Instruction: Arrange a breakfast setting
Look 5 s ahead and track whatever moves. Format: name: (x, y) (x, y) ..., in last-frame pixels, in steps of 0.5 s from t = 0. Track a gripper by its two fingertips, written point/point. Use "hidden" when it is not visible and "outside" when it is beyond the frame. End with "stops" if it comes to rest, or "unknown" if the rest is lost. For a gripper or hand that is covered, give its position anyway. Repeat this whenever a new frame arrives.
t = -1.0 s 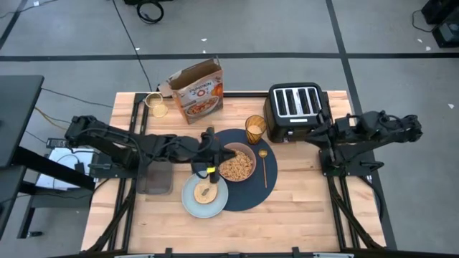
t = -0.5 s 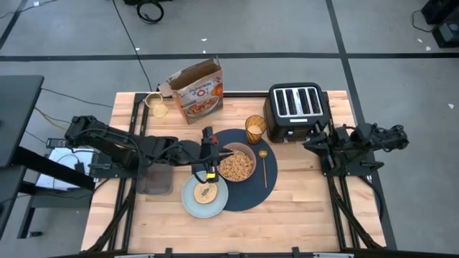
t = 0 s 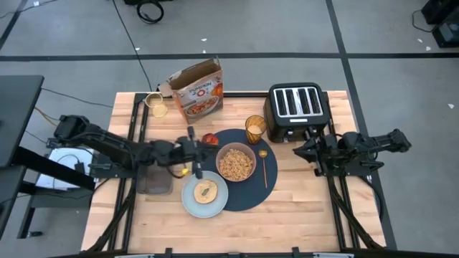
robot's left gripper: (221, 147)/(222, 149) (192, 142)/(193, 144) (184, 150)/(184, 152) (178, 155)/(177, 157) stops
robot's right gripper: (293, 152)/(292, 150) (292, 145)/(292, 143) (291, 145)/(291, 143) (285, 150)/(285, 148) (283, 145)/(283, 144) stops

